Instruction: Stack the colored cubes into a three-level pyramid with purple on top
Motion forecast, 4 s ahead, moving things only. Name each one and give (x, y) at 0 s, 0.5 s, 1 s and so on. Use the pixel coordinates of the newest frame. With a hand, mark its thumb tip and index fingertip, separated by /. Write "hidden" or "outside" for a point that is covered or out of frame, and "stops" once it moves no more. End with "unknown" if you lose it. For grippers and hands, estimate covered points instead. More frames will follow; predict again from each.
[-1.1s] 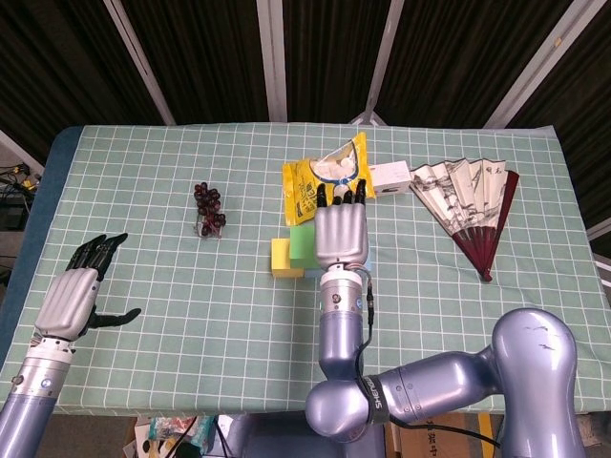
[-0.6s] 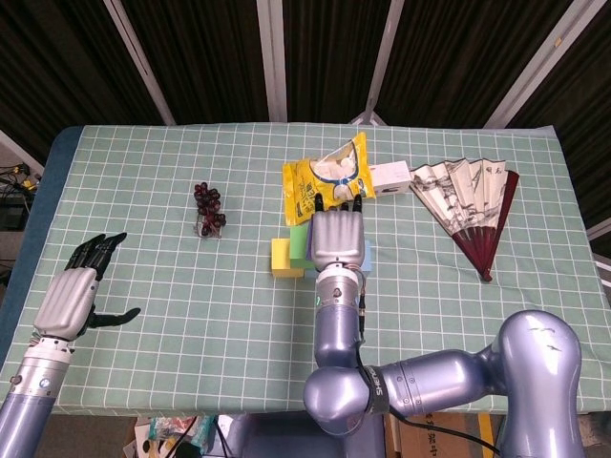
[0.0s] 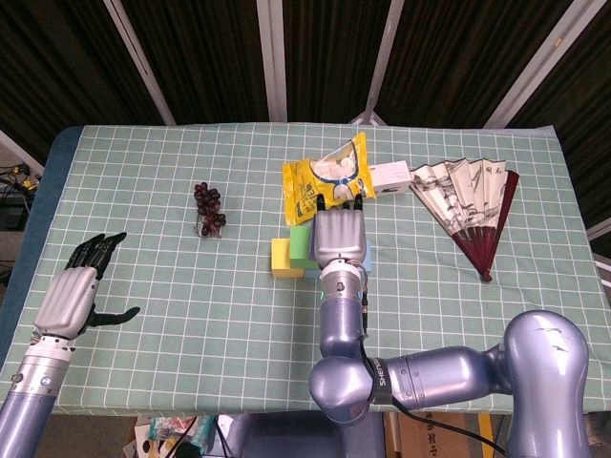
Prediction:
right robot hand: (329, 248)/(320, 195) (328, 246)/(319, 193) (329, 246)/(319, 193) (329, 246)/(319, 193) (329, 246)/(320, 194) (329, 246)/(320, 194) (327, 250)/(315, 196) (327, 254)/(313, 198) (349, 269)/(334, 215)

